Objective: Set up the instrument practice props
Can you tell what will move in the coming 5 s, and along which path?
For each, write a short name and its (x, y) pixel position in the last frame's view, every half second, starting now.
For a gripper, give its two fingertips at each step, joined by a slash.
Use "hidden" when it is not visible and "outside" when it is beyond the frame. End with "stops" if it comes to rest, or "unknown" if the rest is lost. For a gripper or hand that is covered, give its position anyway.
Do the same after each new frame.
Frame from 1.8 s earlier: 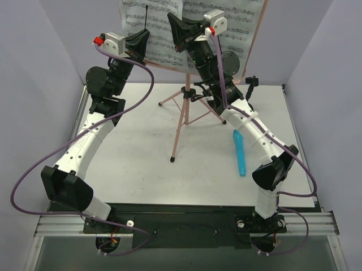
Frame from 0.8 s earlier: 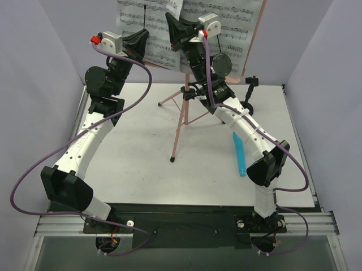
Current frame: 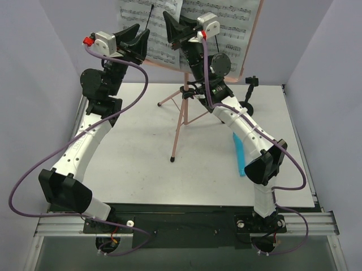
robot's left gripper: (137, 24)/(148, 29) (133, 27)/(144, 31) (133, 35)/(143, 40) (136, 41)/(146, 46) (138, 42)/(148, 47) (139, 43)/(149, 49) (140, 44)/(149, 50) (140, 44)/(150, 50) stops
robot's right gripper: (165, 12)/(167, 11) (169, 34)/(179, 28) (266, 49)/(280, 42) (249, 64)/(255, 63) (253, 49)/(256, 49) (248, 47)/(251, 49) (246, 47)/(249, 49) (247, 51)/(250, 52) (246, 52)/(249, 52) (243, 51)/(246, 52) (241, 53)/(245, 53)

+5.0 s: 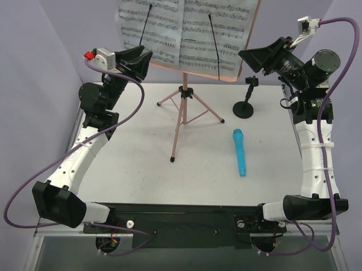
robot's left gripper: (142, 46)/(152, 51) (142, 46)/(152, 51) (142, 46)/(152, 51) (142, 46)/(152, 51) (142, 46)/(152, 51) (142, 46)/(152, 51) (142, 46)/(152, 52) (127, 63)/(143, 72) (138, 108)/(152, 114) (137, 113)/(151, 120) (137, 115)/(151, 122)
robot's right gripper: (242, 53)/(245, 53) (241, 53)/(244, 53) (236, 54)/(240, 55) (238, 54)/(238, 54) (243, 55)/(243, 55) (244, 55)/(244, 55) (244, 56)/(248, 56) (256, 82)/(265, 82) (248, 98)/(260, 104) (243, 100)/(255, 103) (245, 94)/(247, 94)

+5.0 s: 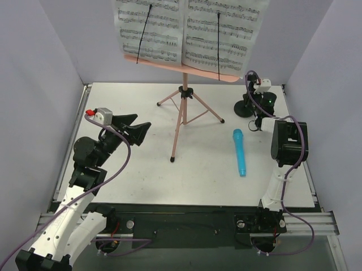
black microphone stand: (247, 99) (265, 102) (214, 148) (182, 168) (178, 169) (178, 169) (178, 169) (178, 169) stops
robot's left gripper: (137, 115)/(150, 123) (137, 118)/(151, 126) (135, 123)/(148, 132) (135, 128)/(149, 139) (141, 134)/(154, 147) (165, 124)/(169, 145) (182, 137)/(177, 160) (185, 148)/(182, 162) (184, 149)/(184, 154) (183, 142)/(187, 156) (178, 144)/(184, 160)
robot's right gripper: (245, 94)/(247, 94) (262, 98)/(265, 98) (204, 159)/(207, 157) (175, 166)/(177, 164) (177, 167)/(185, 155) (209, 168)/(222, 162) (221, 167)/(235, 163) (227, 158)/(242, 158) (236, 153)/(249, 159) (232, 140)/(245, 144) (232, 142)/(244, 145)

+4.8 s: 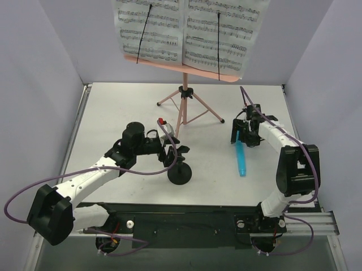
blue toy microphone: (240, 151) (240, 151) (240, 151) (240, 151) (240, 152) (227, 151) (213, 150) (198, 136) (192, 137) (187, 141) (185, 144)
robot's left gripper: (180, 142)/(185, 159) (176, 142)/(183, 159) (176, 141)/(182, 160) (174, 138)/(181, 157) (175, 138)/(180, 158) (176, 141)/(179, 161) (175, 141)/(180, 160) (175, 141)/(180, 160) (175, 142)/(179, 158) (177, 149)/(179, 158) (177, 149)/(179, 158)
robot's right gripper: (232, 142)/(244, 146) (232, 140)/(242, 142) (233, 140)/(241, 142) (234, 143)/(242, 144) (235, 144)/(241, 145) (222, 143)/(227, 143) (206, 147)/(210, 143) (192, 136)/(195, 129) (186, 143)/(187, 135) (178, 147)/(178, 140) (171, 152)/(172, 145)

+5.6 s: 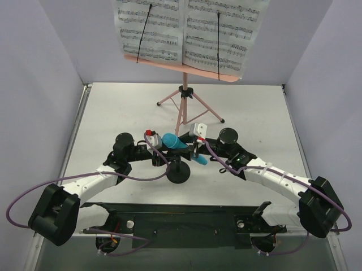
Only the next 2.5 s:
robot's left gripper: (177, 149)/(178, 158) (176, 142)/(180, 159) (172, 141)/(178, 159) (165, 139)/(174, 155) (148, 147)/(161, 155) (134, 156)/(150, 156)
robot's right gripper: (172, 150)/(173, 144) (172, 148)/(174, 142) (179, 158)/(185, 139) (202, 154)/(212, 142) (218, 151)/(232, 148) (230, 157)/(246, 160)

